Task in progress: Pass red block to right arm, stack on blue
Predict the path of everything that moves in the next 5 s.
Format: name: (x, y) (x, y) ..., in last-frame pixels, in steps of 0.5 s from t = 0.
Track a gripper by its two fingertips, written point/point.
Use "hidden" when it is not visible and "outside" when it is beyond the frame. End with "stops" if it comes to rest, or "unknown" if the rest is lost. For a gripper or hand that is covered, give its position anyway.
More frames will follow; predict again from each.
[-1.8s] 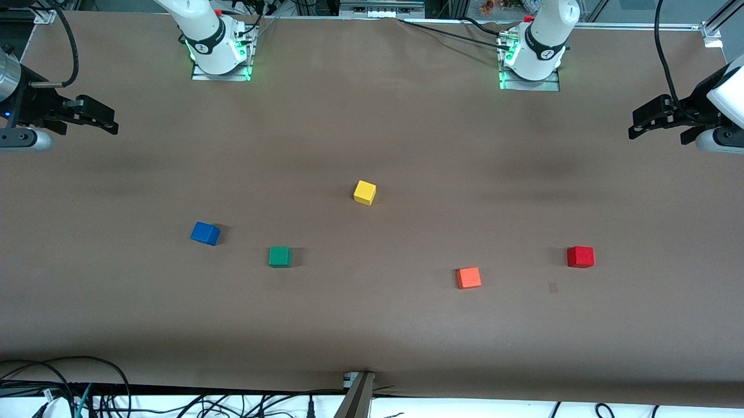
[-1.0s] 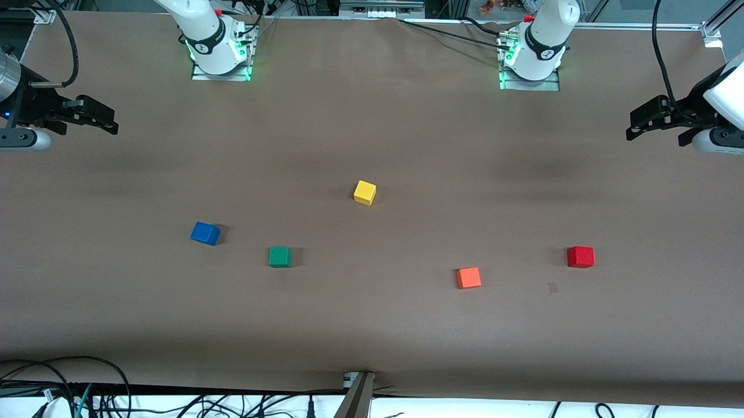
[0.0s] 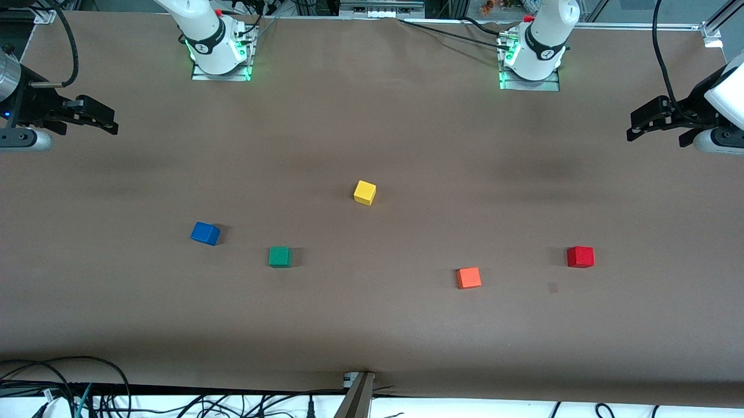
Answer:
robot's left gripper: (630, 136)/(678, 141) (630, 136)/(678, 141) (630, 136)/(678, 141) (630, 136)/(678, 141) (630, 136)/(678, 141) (627, 141)/(674, 145) (638, 146)/(689, 149) (627, 168)/(672, 170) (622, 178)/(665, 179) (608, 215)/(643, 220) (576, 232)/(608, 238)
robot's right gripper: (68, 131)/(114, 131) (68, 131)/(114, 131) (68, 131)/(114, 131) (68, 131)/(114, 131) (67, 131)/(114, 131) (68, 131)/(115, 131) (67, 136)/(113, 136) (69, 141)/(115, 141) (83, 151)/(128, 151) (89, 155)/(132, 155) (104, 156)/(145, 155)

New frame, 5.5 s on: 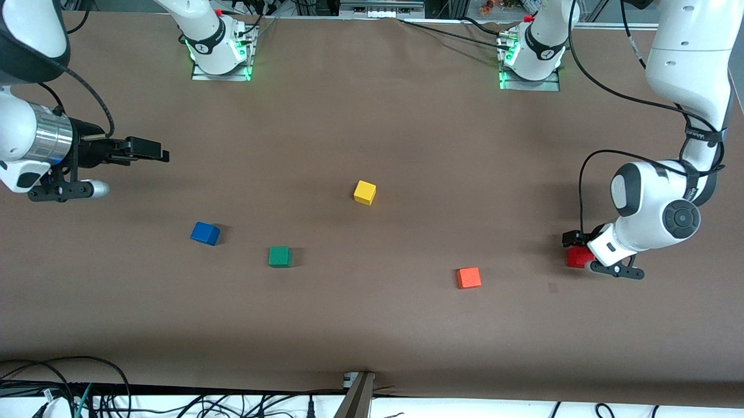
red block: (580, 257) (580, 257) (580, 257) (582, 256) (576, 246) (546, 235) (516, 223) (499, 225) (482, 227) (462, 227) (429, 220)
robot's left gripper: (565, 244)/(596, 249) (564, 251)/(595, 257) (571, 255)/(591, 259) (575, 254)/(594, 259) (570, 244)/(589, 250) (536, 229)/(553, 238) (513, 215)/(525, 228) (502, 213)/(509, 231) (496, 217)/(495, 239) (464, 214)/(459, 235) (436, 208)/(431, 230)
robot's right gripper: (129, 161)/(164, 158) (149, 167)/(179, 164) (203, 181)/(229, 177) (250, 181)/(268, 176) (278, 187)/(287, 182) (319, 187)/(322, 182) (347, 188)/(350, 186) (383, 188)/(388, 189) (395, 192)/(400, 194) (406, 195)/(411, 197) (407, 201)/(412, 203)

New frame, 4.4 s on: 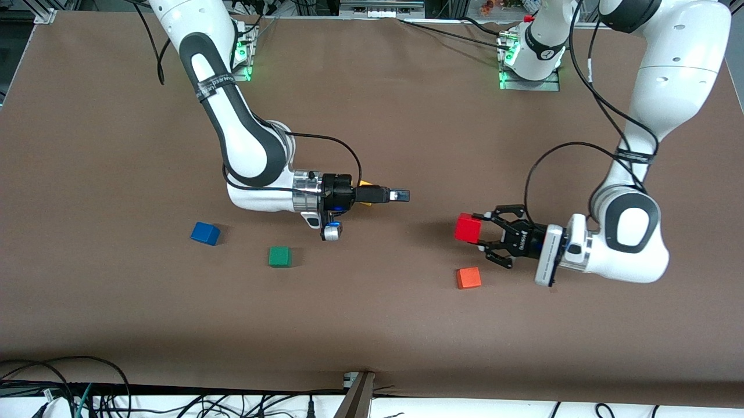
red block: (468, 229) (436, 222) (413, 217) (399, 216) (400, 216) (399, 219) (368, 226) (304, 239) (219, 234) (190, 230) (189, 230)
robot's left gripper: (472, 217)/(468, 239) (441, 207)/(436, 230) (409, 205)/(406, 228) (403, 204)/(400, 227) (404, 205)/(400, 228) (406, 200)/(401, 231) (431, 205)/(427, 243) (504, 207)/(504, 245) (594, 190)/(612, 228) (634, 172)/(666, 205) (663, 159)/(701, 190)
robot's right gripper: (405, 194)/(410, 196) (407, 200)/(412, 201) (415, 202)/(419, 205) (408, 211)/(410, 216) (403, 221)/(404, 225) (404, 221)/(405, 225) (373, 234)/(379, 234) (296, 248)/(311, 243) (210, 242)/(228, 238) (176, 236)/(194, 234) (181, 235)/(200, 235)

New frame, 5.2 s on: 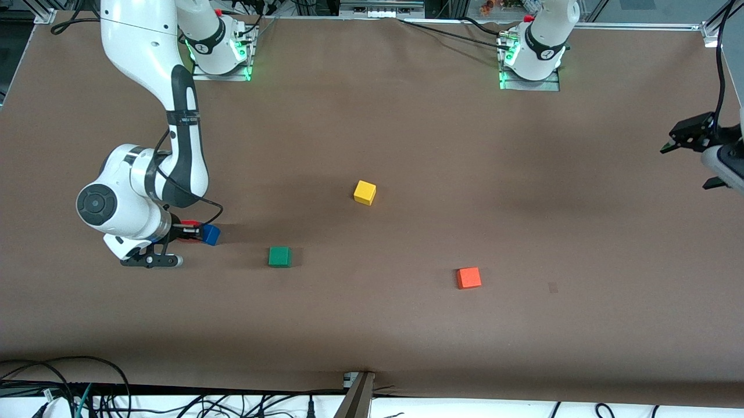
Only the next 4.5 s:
robot's left gripper: (666, 149)/(705, 181) (673, 131)/(718, 162) (636, 105)/(689, 121) (650, 109)/(699, 118) (627, 108)/(676, 117) (619, 107)/(667, 117) (622, 113)/(668, 122) (615, 122)/(661, 132) (611, 122)/(657, 132) (618, 125)/(667, 134)
robot's right gripper: (178, 236)/(197, 237) (184, 234)/(203, 235) (185, 232)/(204, 233) (185, 233)/(203, 234) (184, 233)/(203, 234) (177, 233)/(206, 234) (154, 231)/(189, 233) (135, 223)/(172, 225) (131, 217)/(169, 218) (99, 182)/(142, 181)

